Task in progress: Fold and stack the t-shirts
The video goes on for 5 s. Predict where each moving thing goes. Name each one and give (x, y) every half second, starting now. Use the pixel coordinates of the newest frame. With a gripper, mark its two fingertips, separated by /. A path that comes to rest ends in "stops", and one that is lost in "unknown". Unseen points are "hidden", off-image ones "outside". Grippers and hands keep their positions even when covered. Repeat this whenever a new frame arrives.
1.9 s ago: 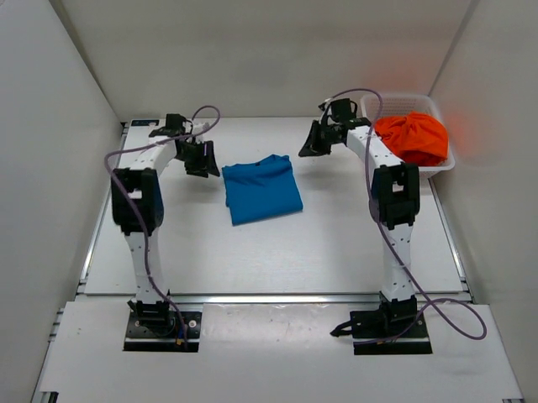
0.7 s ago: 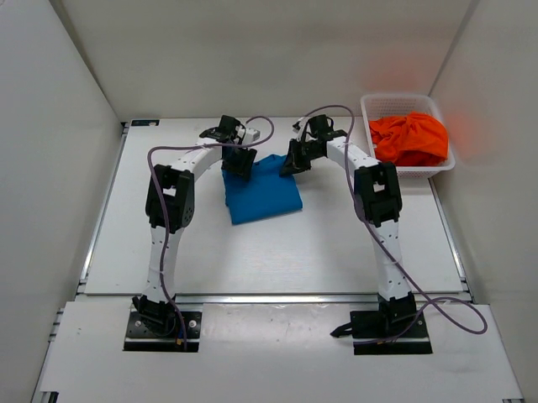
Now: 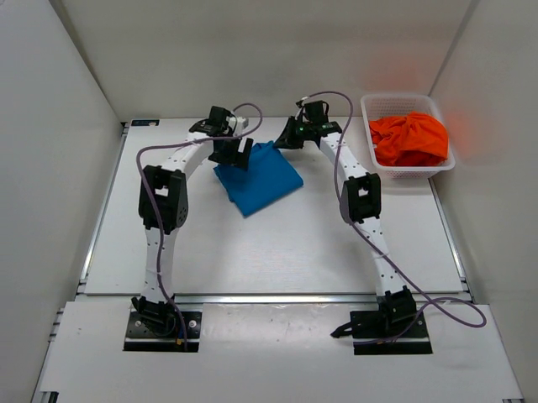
folded blue t-shirt: (260, 178) (260, 178) (260, 178) (264, 176) (253, 172) (214, 164) (171, 154) (146, 150) (140, 149) stops
left gripper: (230, 166)/(246, 170) (228, 195)/(248, 192) (226, 205)/(248, 198) (231, 190)/(244, 187) (222, 176)/(227, 175) (185, 160)/(189, 159) (143, 144)/(147, 144) (114, 139)/(130, 139) (118, 137)/(141, 138) (153, 145)/(175, 146) (155, 150)/(176, 149)
right gripper: (273, 145)/(277, 148) (332, 122)/(336, 124) (351, 117)/(356, 120) (343, 120)/(348, 122) (359, 128)/(363, 131) (359, 131)/(363, 135) (352, 133)/(356, 136) (343, 133)/(347, 137) (341, 136)/(345, 139) (344, 154)/(349, 158) (331, 154)/(336, 158)

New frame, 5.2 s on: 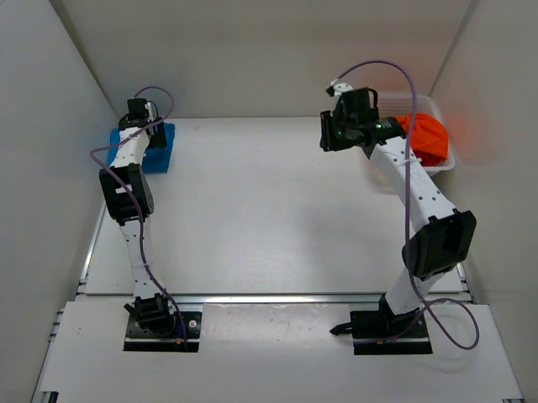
orange t-shirt: (409, 138) (409, 138) (409, 138) (409, 138) (409, 138) (409, 138) (409, 138) (409, 138) (409, 139) (408, 134) (411, 119)
left gripper: (145, 149)/(165, 147) (142, 150)/(161, 149) (146, 144)/(165, 143) (185, 160)/(205, 164) (221, 197)/(239, 209) (225, 244)/(239, 262) (224, 242)/(238, 260) (226, 229)/(239, 245) (226, 218)/(240, 234) (227, 214)/(241, 230) (227, 211)/(240, 227)
right gripper: (320, 147)/(325, 151) (324, 138)/(328, 141) (321, 121)/(326, 125) (341, 149)/(353, 152) (360, 185)/(379, 187) (360, 201)/(381, 203) (359, 184)/(381, 186) (376, 132)/(395, 135) (396, 123)/(409, 130) (408, 114)/(414, 117) (427, 87)/(431, 90)

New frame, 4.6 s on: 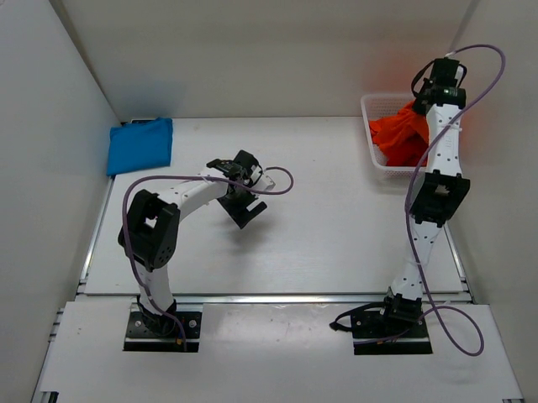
orange t-shirt: (408, 132) (413, 115) (416, 98) (417, 82) (329, 95) (325, 135) (253, 188) (243, 195) (243, 195) (266, 196) (299, 197)
left gripper: (228, 212)/(241, 228) (227, 211)/(240, 226) (226, 209)/(239, 224) (225, 207)/(238, 222) (182, 171)/(202, 178) (180, 169)/(200, 175) (177, 168)/(196, 174) (197, 183)/(215, 195) (211, 204)/(228, 218) (220, 207)/(237, 219) (231, 201)/(249, 213)
right gripper: (414, 107)/(418, 110) (432, 80)/(436, 83) (443, 51)/(447, 55) (444, 22)/(448, 26) (339, 38)/(342, 43) (323, 76)/(330, 81) (252, 131)/(272, 137) (271, 153)/(292, 157) (273, 175)/(284, 177) (282, 186)/(293, 186) (299, 192)/(315, 192)

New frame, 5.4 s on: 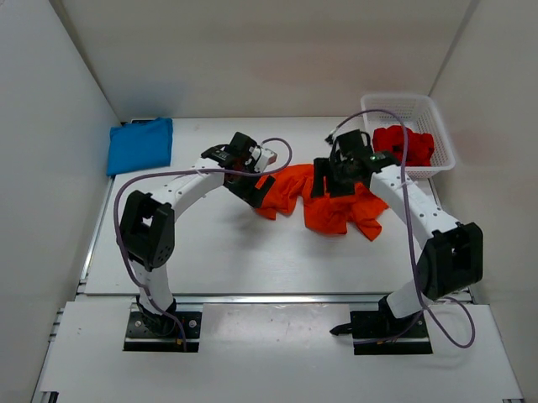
orange t-shirt: (324, 198) (324, 198) (325, 197) (326, 192) (326, 193) (327, 192) (310, 170) (288, 171) (290, 133) (287, 137) (281, 177)
left gripper: (240, 197)/(257, 207) (243, 202)/(260, 213) (243, 208)/(259, 220) (255, 217)/(269, 231) (264, 216)/(274, 227) (266, 207)/(270, 208) (222, 154)/(227, 156) (191, 136)/(196, 137) (184, 115)/(189, 116) (188, 143)/(192, 145) (183, 204)/(187, 206)
right gripper: (312, 196)/(332, 196) (323, 216)/(337, 219) (336, 218)/(342, 221) (352, 191)/(355, 194) (354, 197)/(357, 201) (364, 193)/(367, 196) (387, 144)/(390, 148) (374, 140)/(378, 143) (389, 93)/(393, 96) (381, 145)/(384, 149) (355, 216)/(359, 220)

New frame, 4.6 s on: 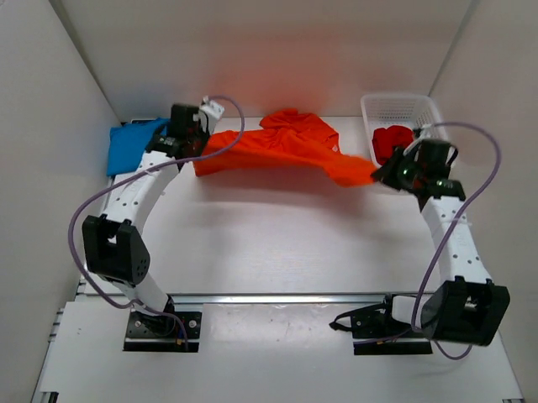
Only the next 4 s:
orange t-shirt: (284, 149) (280, 184) (274, 201) (270, 198) (271, 192) (269, 202) (265, 213) (265, 211) (266, 207)
left gripper: (190, 160)/(194, 161) (181, 214)/(185, 217) (170, 245)/(175, 247) (171, 241)/(175, 243) (176, 224)/(180, 226) (167, 240)/(171, 242) (159, 256)/(163, 259) (159, 253)/(164, 255) (161, 249)/(165, 251)
right gripper: (371, 175)/(374, 178) (352, 226)/(356, 230) (347, 247)/(351, 250) (345, 219)/(349, 222) (340, 194)/(345, 197) (343, 235)/(348, 238) (337, 269)/(341, 273) (330, 242)/(334, 245) (327, 217)/(331, 220)

